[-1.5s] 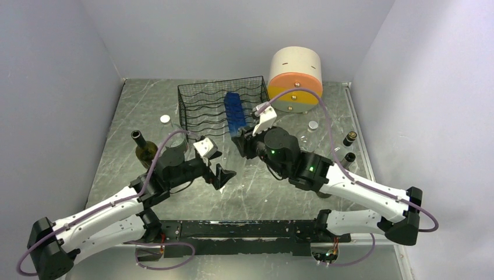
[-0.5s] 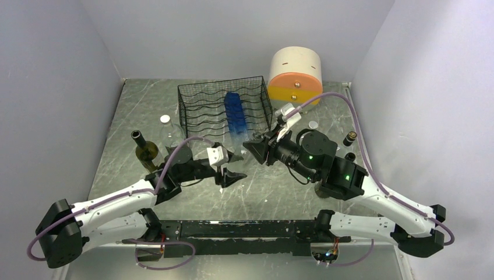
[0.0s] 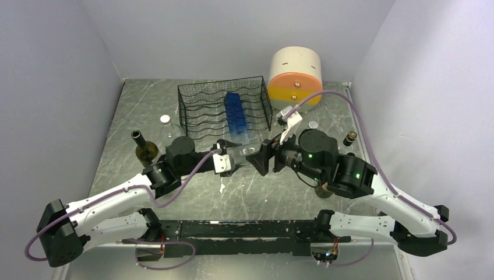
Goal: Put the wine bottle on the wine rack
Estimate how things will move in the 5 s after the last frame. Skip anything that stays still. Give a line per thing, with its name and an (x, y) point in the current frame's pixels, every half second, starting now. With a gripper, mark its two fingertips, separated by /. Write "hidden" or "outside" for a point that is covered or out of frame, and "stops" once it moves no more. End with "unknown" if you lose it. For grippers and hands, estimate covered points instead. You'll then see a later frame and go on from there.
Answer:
clear square glass bottle: (242, 154) (243, 148) (244, 142) (244, 138) (244, 135) (246, 128) (249, 126) (232, 134) (219, 139) (215, 137) (214, 130)
robot's left gripper: (242, 146)/(245, 163) (242, 131)/(244, 147) (244, 127)/(245, 141) (243, 125)/(244, 137) (242, 126)/(243, 138) (236, 118)/(243, 139) (207, 105)/(231, 118) (186, 113)/(212, 119) (177, 118)/(203, 124) stops
robot's right gripper: (247, 156)/(263, 145) (261, 143)/(281, 133) (247, 150)/(268, 138) (252, 155)/(268, 146) (251, 155)/(266, 147) (257, 147)/(272, 141) (260, 150)/(275, 146) (242, 156)/(255, 152) (226, 164)/(239, 160) (218, 157)/(231, 155) (212, 150)/(225, 149)

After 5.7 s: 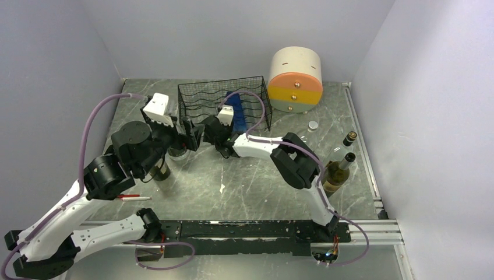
dark green wine bottle: (151, 159) (151, 159) (151, 159) (151, 159) (151, 159) (151, 159) (151, 159) (151, 159) (151, 159) (166, 164) (202, 175)
robot's left gripper: (177, 118)/(203, 125) (174, 126)/(199, 133) (173, 129)/(198, 136) (173, 131)/(198, 138) (173, 132)/(198, 139) (169, 124)/(195, 131) (165, 109)/(193, 118) (132, 88)/(163, 96) (130, 89)/(161, 98) (134, 94)/(164, 102) (149, 103)/(177, 112)
robot's right gripper: (208, 133)/(220, 135) (208, 131)/(220, 133) (208, 128)/(220, 131) (206, 125)/(220, 129) (203, 123)/(221, 127) (204, 122)/(221, 123) (192, 145)/(206, 138) (149, 149)/(162, 138) (135, 144)/(143, 137) (147, 151)/(151, 145) (194, 161)/(199, 155)

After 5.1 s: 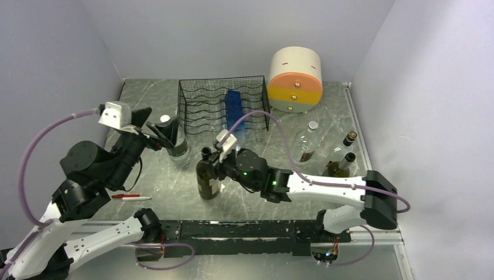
dark green wine bottle: (208, 176) (230, 168) (235, 161) (234, 156) (236, 153) (241, 152) (247, 151) (244, 152) (241, 151) (239, 150) (251, 136)
robot's left gripper: (153, 107)/(181, 115) (180, 135)/(204, 143) (217, 153)/(231, 170) (229, 153)/(241, 173) (234, 153)/(243, 172) (232, 148)/(240, 169) (240, 131)/(245, 151) (242, 133)/(242, 150) (241, 133)/(241, 149) (241, 133)/(239, 149) (241, 127)/(242, 147)
robot's right gripper: (201, 160)/(206, 155) (230, 151)/(236, 148) (238, 141)/(244, 138) (238, 136)/(245, 134) (243, 136)/(249, 133) (260, 137)/(273, 131) (271, 138)/(287, 130) (271, 167)/(288, 158) (259, 177)/(275, 167) (261, 177)/(266, 173) (264, 166)/(270, 162)

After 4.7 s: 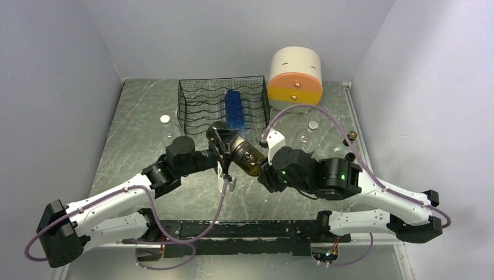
dark green wine bottle: (239, 150) (257, 129) (246, 131) (222, 146) (209, 149) (201, 143) (197, 137) (194, 128) (194, 121) (194, 117) (194, 116)
robot's left gripper: (240, 133)/(239, 149) (238, 124)/(242, 145) (194, 98)/(219, 112) (190, 114)/(215, 122) (182, 123)/(206, 131) (179, 127)/(204, 135) (170, 131)/(196, 135) (163, 137)/(188, 138) (165, 135)/(189, 139) (159, 136)/(184, 140) (162, 134)/(187, 137)
robot's right gripper: (260, 177)/(266, 172) (270, 159)/(277, 156) (261, 160)/(268, 157) (232, 176)/(239, 173) (217, 176)/(224, 174) (208, 172)/(214, 170) (202, 162)/(208, 161) (194, 152)/(200, 152) (192, 142)/(198, 142) (187, 133)/(199, 134) (187, 130)/(203, 131)

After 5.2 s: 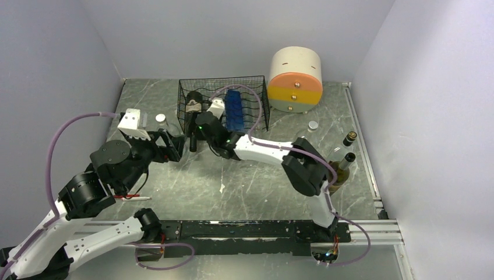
clear round bottle with silver cap: (306, 145) (306, 145) (306, 145) (306, 145) (304, 145) (287, 152) (263, 163) (262, 165) (252, 169) (228, 177) (208, 182)
robot's left gripper: (160, 132)/(185, 135) (167, 133)/(190, 138) (187, 131)/(209, 141) (192, 128)/(214, 140) (194, 127)/(216, 139) (194, 128)/(217, 138) (181, 129)/(206, 133) (181, 132)/(206, 134) (184, 132)/(208, 136) stops
robot's right gripper: (187, 126)/(203, 128) (229, 111)/(247, 113) (287, 114)/(307, 119) (305, 120)/(324, 125) (306, 124)/(314, 126) (287, 130)/(295, 131) (258, 145)/(266, 143) (255, 150)/(266, 147) (245, 154)/(252, 151) (223, 165)/(229, 162) (225, 180)/(230, 175)

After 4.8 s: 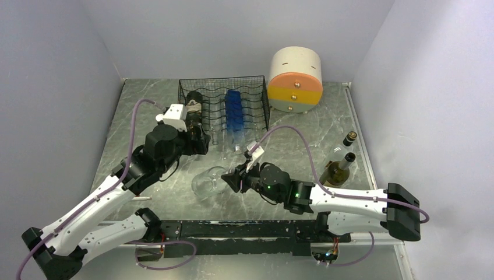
clear round bottle with silver cap: (211, 183) (205, 180) (203, 177) (200, 177) (197, 178) (201, 176) (203, 170) (213, 145) (242, 96) (250, 86) (252, 90)
robot's left gripper: (186, 134)/(209, 136) (190, 137)/(212, 139) (189, 137)/(211, 139) (186, 137)/(208, 140) (185, 139)/(207, 141) (180, 139)/(203, 140) (166, 135)/(189, 134) (158, 134)/(182, 131) (156, 131)/(180, 129) (164, 134)/(188, 135) (167, 135)/(190, 137)
robot's right gripper: (223, 176)/(229, 171) (231, 198)/(236, 192) (230, 201)/(235, 195) (223, 200)/(231, 192) (220, 199)/(226, 192) (219, 196)/(223, 191) (226, 194)/(230, 189) (226, 182)/(231, 176) (245, 123)/(252, 121) (251, 117)/(258, 117) (250, 112)/(257, 112)

